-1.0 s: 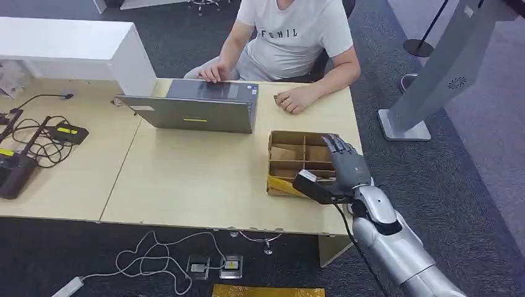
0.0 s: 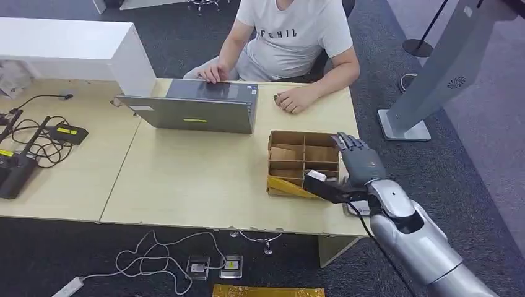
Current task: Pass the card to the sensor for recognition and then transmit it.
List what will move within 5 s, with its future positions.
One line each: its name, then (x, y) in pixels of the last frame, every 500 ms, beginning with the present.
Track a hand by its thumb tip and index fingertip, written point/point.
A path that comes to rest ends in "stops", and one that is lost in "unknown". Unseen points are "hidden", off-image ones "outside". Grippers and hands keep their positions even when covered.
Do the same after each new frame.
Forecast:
robot hand: (337, 180)/(332, 136) (335, 182)/(330, 137) (329, 184)/(324, 141) (324, 192)/(321, 148) (319, 199)/(319, 153) (317, 200)/(316, 155) (315, 197)/(313, 157) (317, 184)/(314, 153) (317, 176)/(319, 148) stops

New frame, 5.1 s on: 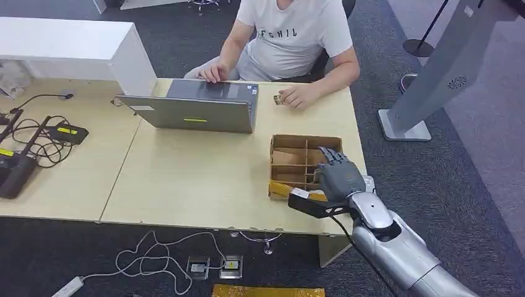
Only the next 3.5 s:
small gold card: (324, 176) (322, 154) (321, 136) (322, 121) (323, 106) (313, 102) (299, 100) (289, 98)
robot hand: (317, 175)/(319, 147) (316, 154)/(316, 125) (316, 136)/(317, 105) (316, 122)/(321, 88) (317, 107)/(326, 71) (326, 106)/(335, 66) (336, 109)/(345, 64) (344, 111)/(354, 62)
human hand on the right: (279, 92)/(281, 100) (279, 92)/(281, 101) (285, 93)/(288, 102) (296, 94)/(300, 105) (306, 94)/(312, 107) (302, 93)/(306, 104) (294, 91)/(295, 100) (288, 89)/(286, 96)

